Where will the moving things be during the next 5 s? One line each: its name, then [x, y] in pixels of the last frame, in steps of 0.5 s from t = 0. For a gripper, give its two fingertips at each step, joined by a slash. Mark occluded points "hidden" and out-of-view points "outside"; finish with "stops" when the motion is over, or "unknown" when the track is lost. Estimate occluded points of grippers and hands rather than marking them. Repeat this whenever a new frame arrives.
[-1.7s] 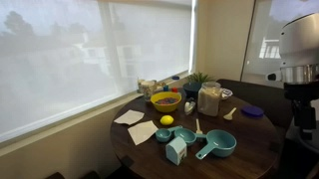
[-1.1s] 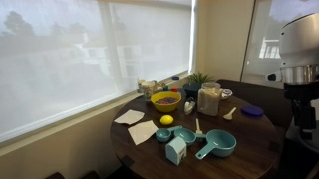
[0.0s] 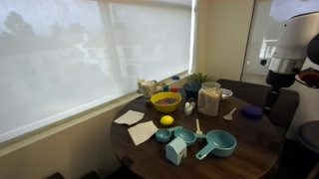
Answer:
gripper: [269, 104]/[265, 113] [261, 103]/[256, 111] [256, 106]/[250, 114] [257, 106]/[251, 114] [256, 105]/[249, 113] [253, 106]/[245, 113] [254, 105]/[247, 112] [256, 104]/[248, 111] [257, 104]/[249, 111] [257, 103]/[249, 110] [257, 100]/[248, 106]

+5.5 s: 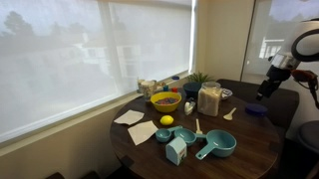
purple lid: [256, 109] [256, 109] [256, 109] [256, 109] [256, 109] [256, 109] [256, 106] [254, 105] [251, 105] [248, 105] [247, 105]
gripper: [267, 97]/[259, 100] [280, 97]/[274, 96] [282, 103]/[278, 99] [275, 108]/[270, 102] [267, 111]/[262, 103] [262, 113]/[257, 107] [259, 108]/[258, 106] [257, 103]/[257, 103] [252, 103]/[251, 103] [248, 104]/[248, 104] [245, 103]/[245, 103]

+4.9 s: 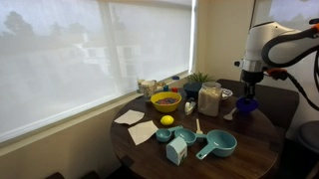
purple lid: [247, 104] [247, 106] [247, 112] stops
gripper: [246, 103]/[246, 103] [247, 106]/[247, 108] [252, 109]/[253, 117] [253, 105]/[252, 116] [253, 104]/[251, 115] [254, 106]/[247, 115] [253, 106]/[239, 110] [251, 109]/[233, 110] [248, 112]/[228, 110] [245, 113]/[226, 110] [239, 116]/[227, 114]

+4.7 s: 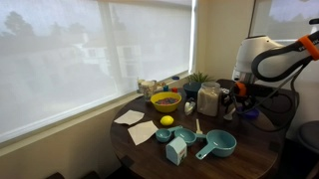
purple lid: [247, 113] [247, 113] [247, 113] [247, 113] [248, 113] [248, 112] [249, 112] [253, 117] stops
cream plastic spoon: [230, 115] [230, 115] [232, 118] [233, 120] [234, 121] [235, 121] [235, 121] [235, 121] [238, 121] [241, 118] [242, 115]
gripper: [241, 115]/[226, 112] [238, 116]/[228, 115] [233, 117]/[230, 117] [235, 120]/[232, 120] [241, 118]/[231, 117] [244, 114]/[225, 113] [239, 117]/[227, 116] [235, 116]/[231, 116] [234, 116]/[232, 116] [237, 110]/[234, 110] [238, 109]/[235, 109]

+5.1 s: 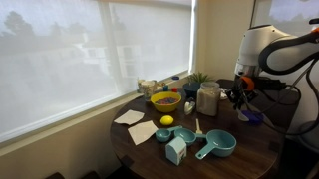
cream plastic spoon: [242, 115] [236, 96] [227, 89] [218, 83] [210, 79] [210, 85] [210, 89] [210, 91] [210, 89] [210, 87] [210, 85]
gripper: [238, 109]/[235, 109] [233, 92]/[231, 92] [225, 65]/[223, 65] [214, 62]/[212, 62] [210, 67]/[207, 66] [205, 71]/[203, 71] [205, 75]/[203, 75] [206, 77]/[204, 77] [209, 78]/[207, 78] [212, 78]/[209, 78] [215, 76]/[213, 76]

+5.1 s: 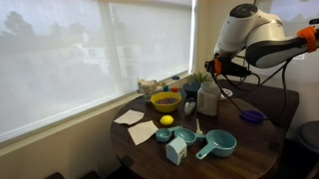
cream plastic spoon: [210, 85] [210, 84] [210, 82] [211, 78] [218, 75] [234, 80] [251, 88] [257, 98] [256, 102] [253, 104] [251, 106]
gripper: [215, 76]/[213, 76] [216, 77]/[214, 76] [215, 74]/[213, 73] [215, 71]/[213, 70] [220, 69]/[217, 68] [233, 74]/[231, 74] [248, 83]/[245, 83] [251, 92]/[249, 92] [249, 100]/[247, 99] [249, 99]/[247, 99] [242, 99]/[241, 98]

